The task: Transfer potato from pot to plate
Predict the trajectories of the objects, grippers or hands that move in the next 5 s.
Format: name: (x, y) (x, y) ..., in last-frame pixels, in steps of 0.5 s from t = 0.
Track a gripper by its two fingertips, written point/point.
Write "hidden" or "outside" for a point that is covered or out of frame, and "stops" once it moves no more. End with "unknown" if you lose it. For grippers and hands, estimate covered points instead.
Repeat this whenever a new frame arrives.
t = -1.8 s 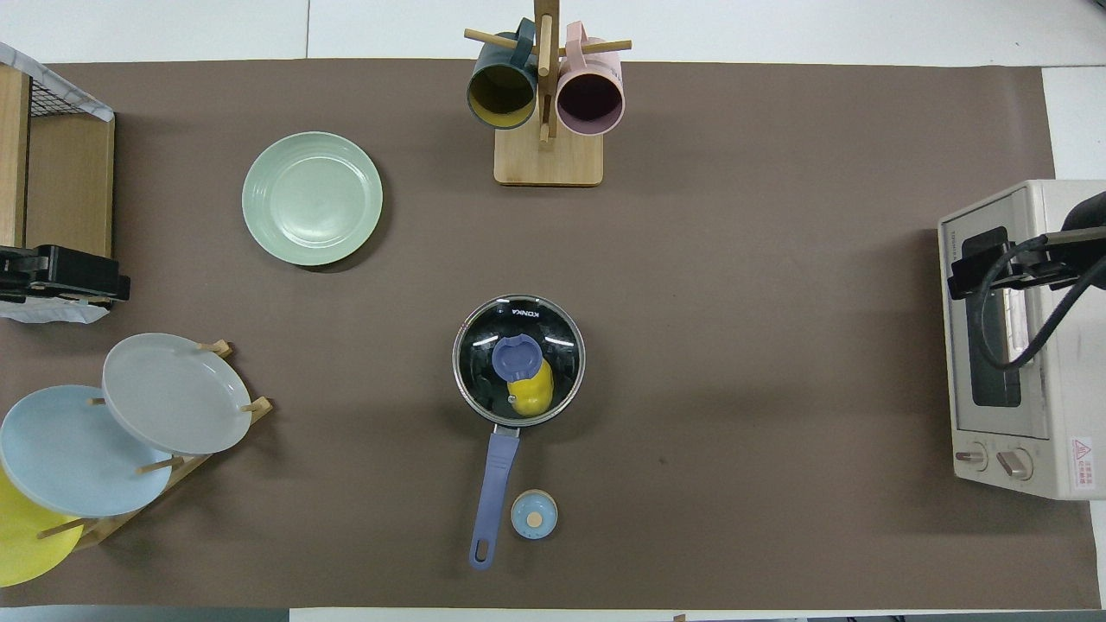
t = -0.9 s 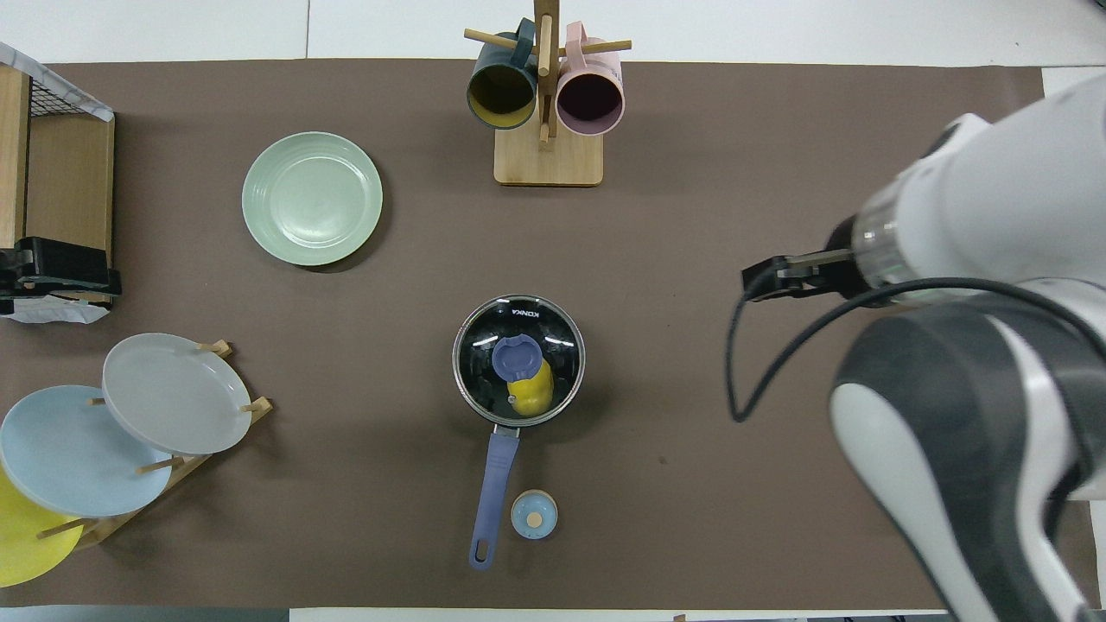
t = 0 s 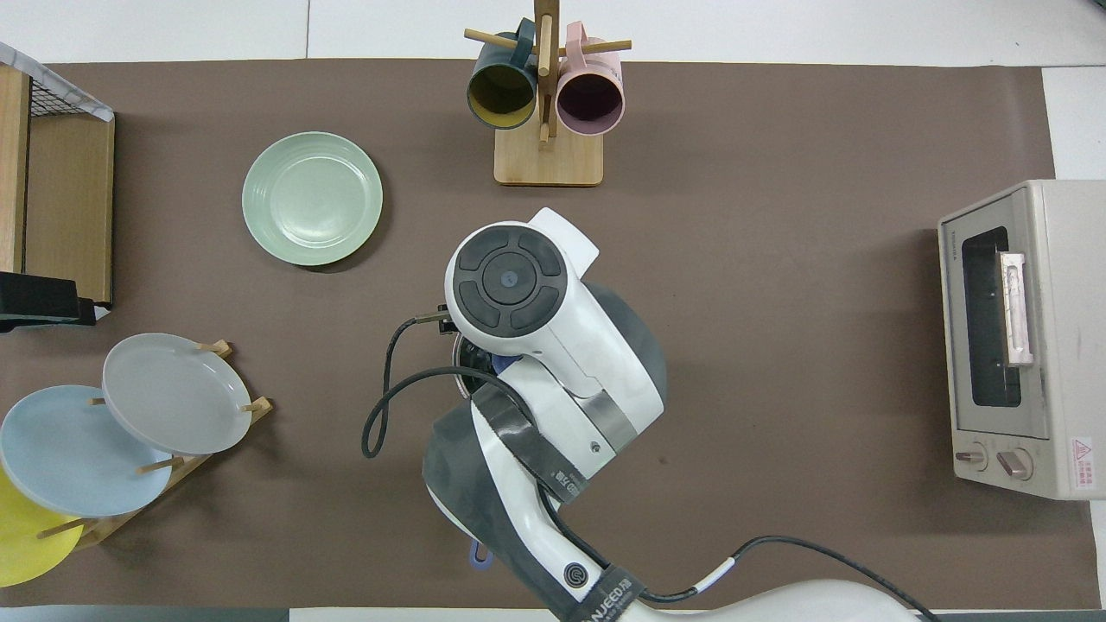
glass lid with blue knob: (518, 359) (518, 359) (518, 359) (518, 359) (518, 359) (518, 359) (518, 359) (518, 359) (528, 345) (620, 304) (764, 277)
robot's left gripper: (79, 310)/outside (72, 306)/outside (68, 301)/outside (69, 284)/outside (71, 281)/outside (111, 303)/(4, 322) (117, 307)/(9, 325) (117, 304)/(9, 322) (117, 301)/(9, 319) (235, 337)/(136, 347) (527, 355)/(458, 371)
robot's right gripper: (548, 316)/(475, 323) (547, 328)/(478, 336) (549, 336)/(487, 343) (532, 333)/(504, 336) (527, 333)/(513, 335) (532, 333)/(508, 335) (550, 334)/(489, 341) (539, 353)/(486, 360) (548, 339)/(505, 345) (689, 254)/(645, 264) (802, 279)/(761, 285)

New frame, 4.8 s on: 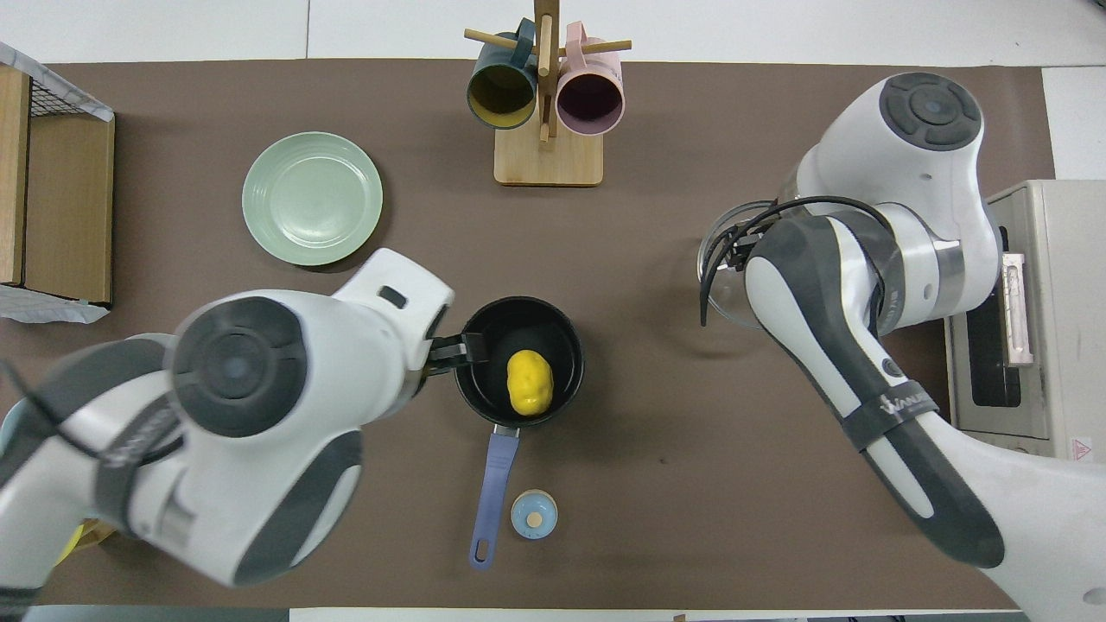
glass lid with blue knob: (760, 268) (770, 292) (779, 315) stops
yellow potato: (529, 382) (529, 382) (529, 382) (529, 382) (529, 382) (380, 271) (301, 200) (315, 211) stops
robot's left gripper: (449, 350)/(370, 365) (545, 360)/(481, 374) (553, 366)/(491, 379) (555, 373)/(496, 384) (538, 358)/(499, 366) (404, 249)/(356, 262) (304, 177)/(263, 182) (328, 203)/(292, 206) (321, 201)/(268, 203) (217, 190)/(138, 197) (110, 301)/(8, 309)
robot's right gripper: (781, 255)/(739, 264) (804, 302)/(765, 310) (825, 288)/(765, 304) (935, 236)/(856, 255) (1037, 256)/(940, 274) (1036, 278)/(937, 290) (1049, 275)/(951, 285) (1067, 274)/(968, 281) (1093, 271)/(993, 274) stops

